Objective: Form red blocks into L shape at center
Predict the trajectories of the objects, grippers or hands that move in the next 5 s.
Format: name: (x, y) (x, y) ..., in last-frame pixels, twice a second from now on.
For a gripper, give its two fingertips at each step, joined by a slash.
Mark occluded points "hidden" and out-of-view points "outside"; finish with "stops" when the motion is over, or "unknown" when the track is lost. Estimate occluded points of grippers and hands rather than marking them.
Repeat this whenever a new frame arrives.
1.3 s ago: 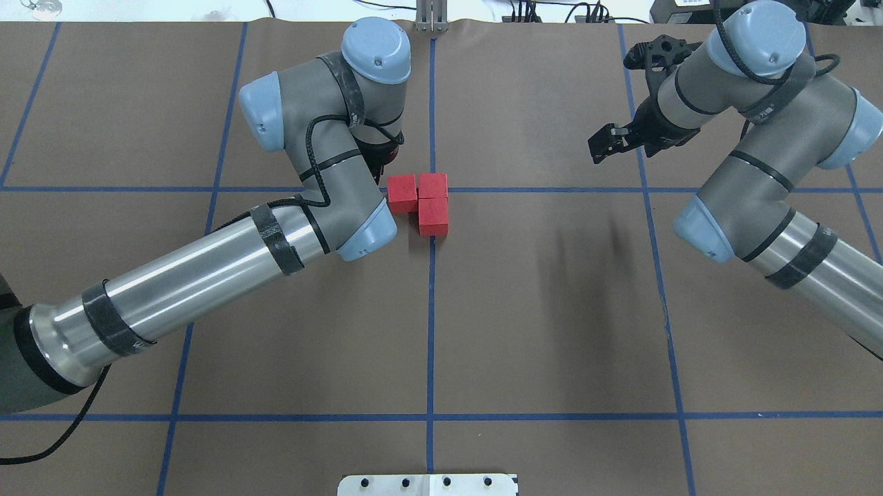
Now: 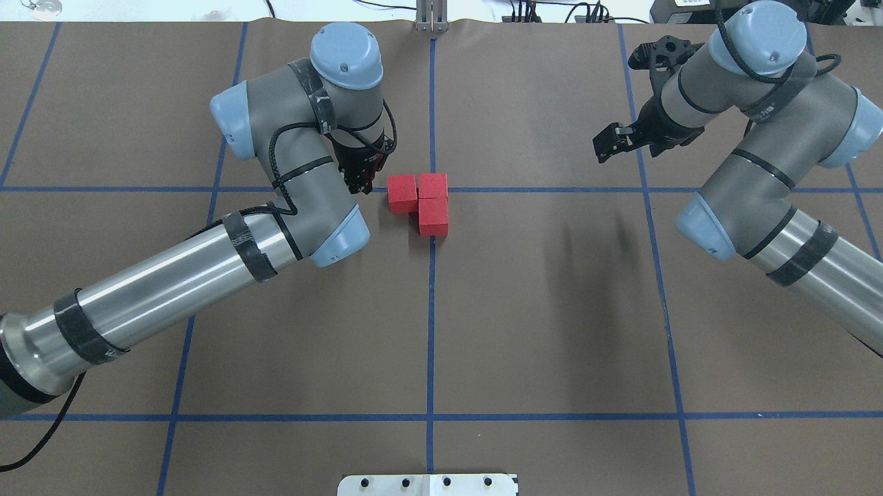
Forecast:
robot's left gripper: (365, 189)/(365, 189) (359, 200)/(359, 200) (366, 193)/(366, 193) (363, 199)/(363, 199) (373, 199)/(373, 199) (390, 198)/(390, 198) (389, 193)/(389, 193) (380, 185)/(380, 185) (371, 189)/(371, 189) (314, 151)/(330, 139) (115, 135)/(172, 125)
robot's right gripper: (601, 158)/(649, 152) (604, 152)/(652, 147) (606, 151)/(654, 146) (606, 151)/(654, 146) (607, 149)/(656, 144) (610, 148)/(659, 143) (611, 147)/(659, 142) (611, 147)/(660, 142) (615, 141)/(664, 137) (642, 123)/(692, 123) (716, 103)/(768, 98)

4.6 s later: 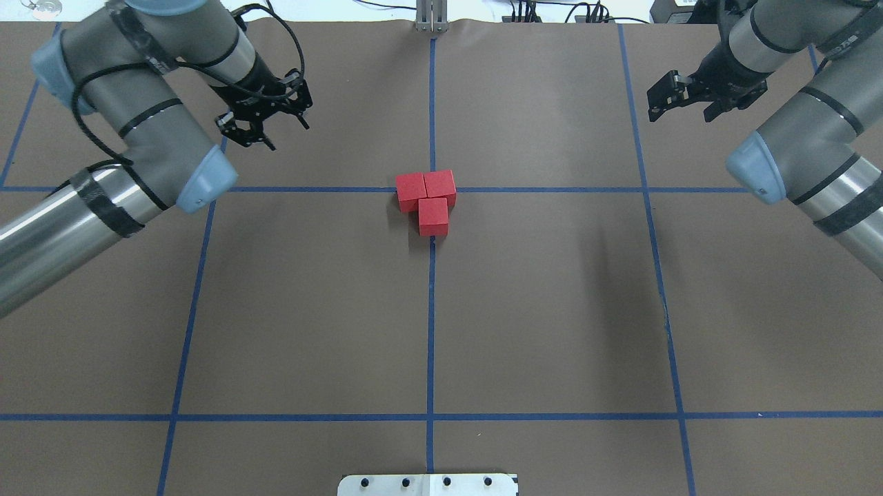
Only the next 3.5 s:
robot's left gripper: (272, 145)/(300, 128) (57, 131)/(116, 129) outside outside outside outside outside outside
robot's right gripper: (654, 117)/(705, 117) (748, 100)/(800, 94) outside outside outside outside stops

